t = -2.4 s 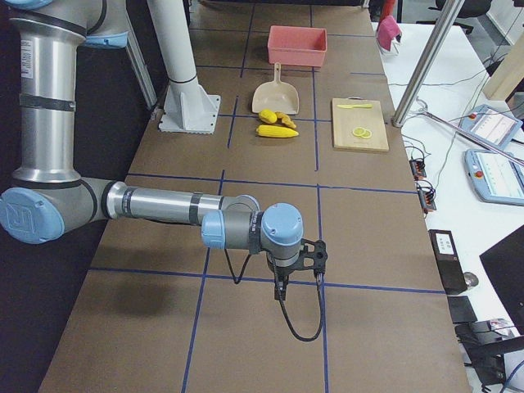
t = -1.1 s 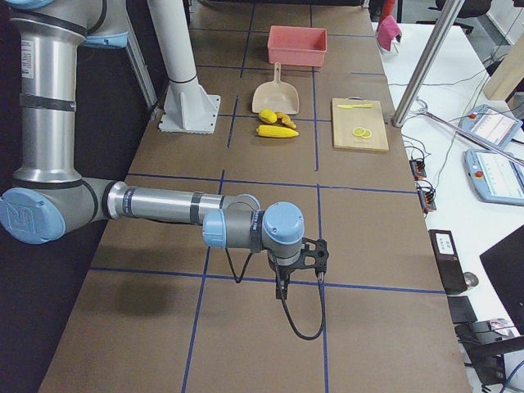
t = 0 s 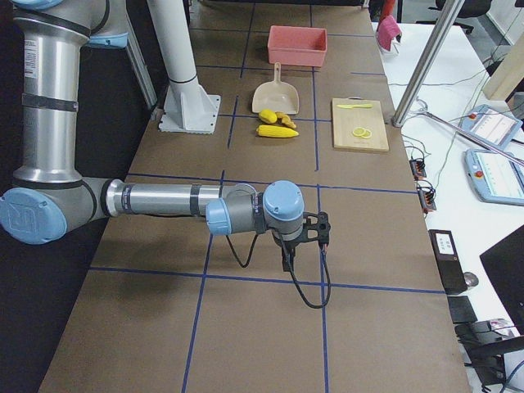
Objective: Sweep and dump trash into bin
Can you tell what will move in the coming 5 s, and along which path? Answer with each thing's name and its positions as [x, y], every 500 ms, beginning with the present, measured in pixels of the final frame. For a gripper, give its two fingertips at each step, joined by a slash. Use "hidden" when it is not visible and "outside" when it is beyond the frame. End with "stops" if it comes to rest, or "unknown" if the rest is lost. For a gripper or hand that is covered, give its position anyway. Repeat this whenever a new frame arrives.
beige hand brush with black bristles: hidden hidden [257, 218] [257, 218] [257, 218] [257, 218] [257, 218] [257, 219] [258, 215] [259, 207] [261, 197]
robot's left gripper: outside outside/[295, 3] [303, 7]/[290, 12] [300, 14]/[286, 17] [300, 15]/[286, 18] [300, 15]/[286, 18] [300, 15]/[286, 18] [300, 15]/[286, 18] [300, 15]/[286, 18] [297, 23]/[281, 25] [290, 38]/[273, 38]
robot's right gripper: [290, 234]/[290, 263] [290, 213]/[288, 240] [280, 193]/[277, 218] [265, 190]/[261, 212] [253, 194]/[247, 215] [246, 206]/[240, 225] [244, 210]/[240, 223] [243, 210]/[240, 221] [241, 212]/[240, 217] [242, 202]/[241, 208] [242, 188]/[241, 194]

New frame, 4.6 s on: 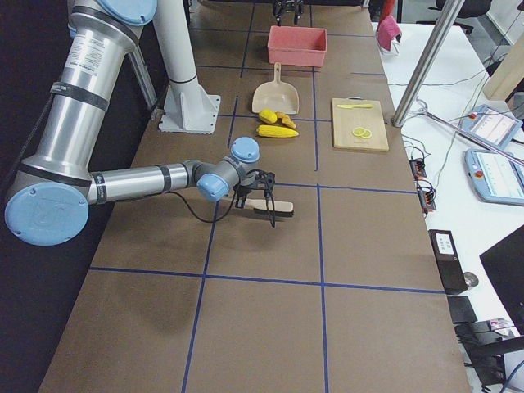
beige hand brush with black bristles: [260, 205] [261, 195] [263, 185] [265, 175] [266, 173] [267, 173] [268, 172] [267, 172] [267, 171] [266, 170] [264, 159]
robot's left gripper: [296, 24]/[280, 26] [289, 42]/[272, 42] [292, 62]/[275, 62] [292, 68]/[276, 68] [289, 74]/[273, 73] [287, 77]/[270, 76] [286, 79]/[270, 77] [282, 79]/[274, 78] stops
robot's right gripper: [242, 200]/[241, 206] [243, 186]/[242, 192] [246, 174]/[245, 180] [248, 170]/[247, 175] [249, 169]/[248, 174] [250, 168]/[249, 174] [250, 168]/[249, 173] [251, 168]/[250, 173] [250, 167]/[249, 172] [249, 165]/[249, 170] [252, 154]/[251, 159]

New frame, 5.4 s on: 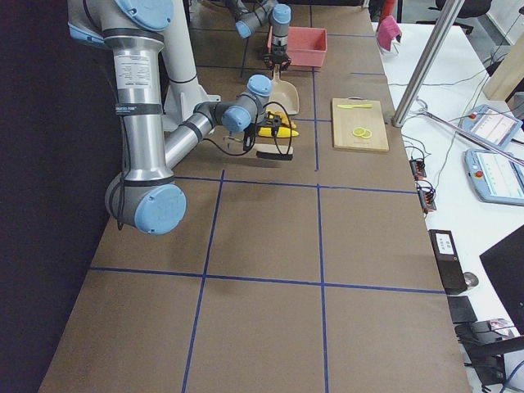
beige hand brush with black bristles: [263, 150] [260, 145] [258, 140] [257, 131] [258, 117] [260, 107] [261, 100] [263, 93] [265, 93] stops
yellow corn cob: [277, 132] [277, 132] [277, 132] [277, 128] [278, 119] [278, 112] stops
yellow lemon-shaped toy: [268, 116] [268, 116] [268, 116] [268, 115] [269, 106] [269, 100] [268, 98] [267, 97] [267, 98] stops
tan ginger root: [287, 120] [287, 120] [287, 120] [287, 119] [293, 115] [296, 109] [295, 103] [293, 97] [292, 100] [291, 103] [291, 104]
robot's left gripper: [280, 76]/[274, 76] [280, 77]/[274, 76] [281, 76]/[275, 76] [281, 77]/[275, 77] [281, 78]/[275, 78] [281, 79]/[275, 79] [281, 80]/[275, 80] [280, 80]/[275, 80] [279, 80]/[274, 80] [277, 84]/[272, 83] [278, 87]/[273, 86]
robot's right gripper: [246, 145]/[245, 150] [242, 135]/[241, 139] [243, 136]/[242, 140] [242, 128]/[242, 132] [245, 113]/[244, 117] [247, 99]/[246, 103] [248, 92]/[247, 96] [249, 89]/[248, 93] [252, 90]/[251, 94] stops

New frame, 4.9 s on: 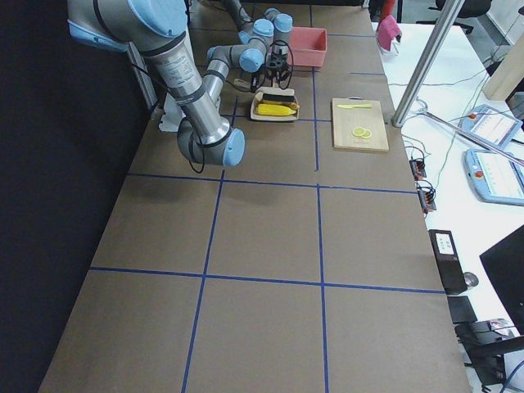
beige hand brush with black bristles: [268, 93] [271, 94] [275, 96] [278, 100] [278, 111] [282, 127] [284, 137] stops
beige dustpan: [275, 101] [277, 98] [280, 95] [283, 89] [291, 74] [292, 47] [294, 25] [299, 11] [303, 1] stops
yellow corn cob: [275, 111] [278, 108] [280, 105] [284, 98] [293, 81] [292, 52] [292, 34] hidden hidden hidden [296, 2]
yellow lemon-shaped toy: [268, 102] [270, 99] [272, 97] [276, 92] [284, 74] [284, 46] [282, 29] hidden hidden hidden hidden
tan ginger root: [291, 105] [292, 102] [294, 99] [297, 93] [306, 75] [307, 45] [307, 27] hidden hidden hidden hidden
robot's left gripper: [279, 87]/[273, 86] [277, 87]/[271, 86] [278, 87]/[272, 86] [284, 83]/[278, 82] [288, 69]/[282, 68] [284, 41]/[278, 41] [283, 14]/[278, 15] outside outside outside outside
robot's right gripper: [254, 88]/[253, 92] [255, 84]/[254, 88] [258, 86]/[257, 91] [262, 93]/[261, 97] [260, 106]/[260, 110] [263, 128]/[262, 132] [267, 136]/[267, 141] stops

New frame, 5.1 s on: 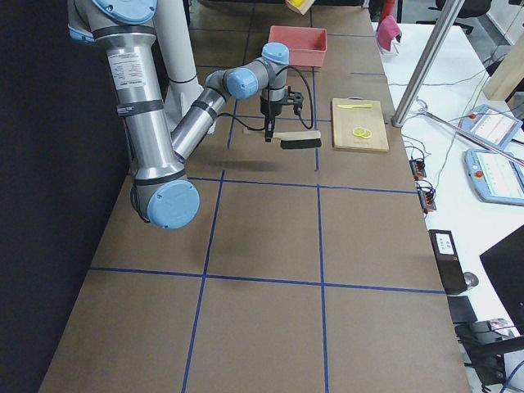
beige hand brush with black bristles: [286, 138] [286, 138] [285, 139] [285, 140] [284, 143] [280, 154] [273, 177] [267, 200] [266, 211] [265, 220] [265, 221]
beige dustpan: [300, 2] [297, 2] [294, 2] [291, 2] [291, 3] [295, 4] [300, 8] [304, 13] [303, 20] [301, 27] [296, 37]
yellow corn cob: [296, 2] [305, 8] hidden hidden hidden hidden hidden hidden hidden hidden hidden
yellow lemon-shaped toy: hidden [289, 3] [294, 18] [300, 36] [302, 46] [301, 45] [301, 45] [300, 45] [300, 45] [300, 45] hidden
tan ginger root: hidden [308, 1] hidden hidden hidden [292, 47] [292, 47] [292, 47] hidden hidden hidden
robot's left gripper: outside outside outside outside outside outside outside outside [290, 1]/[285, 4] [289, 5]/[284, 8] [287, 12]/[282, 15]
robot's right gripper: [268, 137]/[268, 141] [268, 137]/[268, 142] [267, 138]/[267, 143] [267, 139]/[267, 144] [267, 140]/[266, 145] [261, 151]/[261, 156] [251, 172]/[251, 178] [249, 197]/[249, 203] [250, 210]/[249, 216] [248, 216]/[247, 222] [249, 216]/[247, 227]

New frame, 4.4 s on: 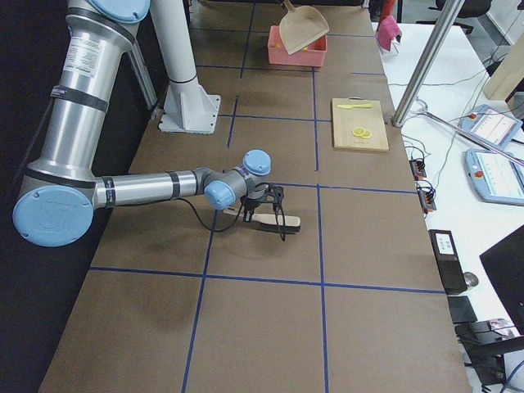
beige dustpan: [301, 26] [297, 36] [292, 45] [289, 58] [286, 73] [283, 84] [281, 90] stops
robot's left gripper: [290, 5]/[284, 8] [287, 12]/[282, 14] [286, 23]/[280, 24] [286, 39]/[280, 40] [284, 61]/[278, 61] [286, 70]/[281, 70] [284, 76]/[279, 76] [284, 78]/[278, 77] [287, 77]/[276, 76] [292, 72]/[275, 71] [292, 46]/[275, 47]
robot's right gripper: [249, 215]/[247, 221] [249, 217]/[247, 226] [258, 209]/[253, 230] [276, 203]/[270, 225] [282, 199]/[276, 221] [283, 196]/[277, 219] stops

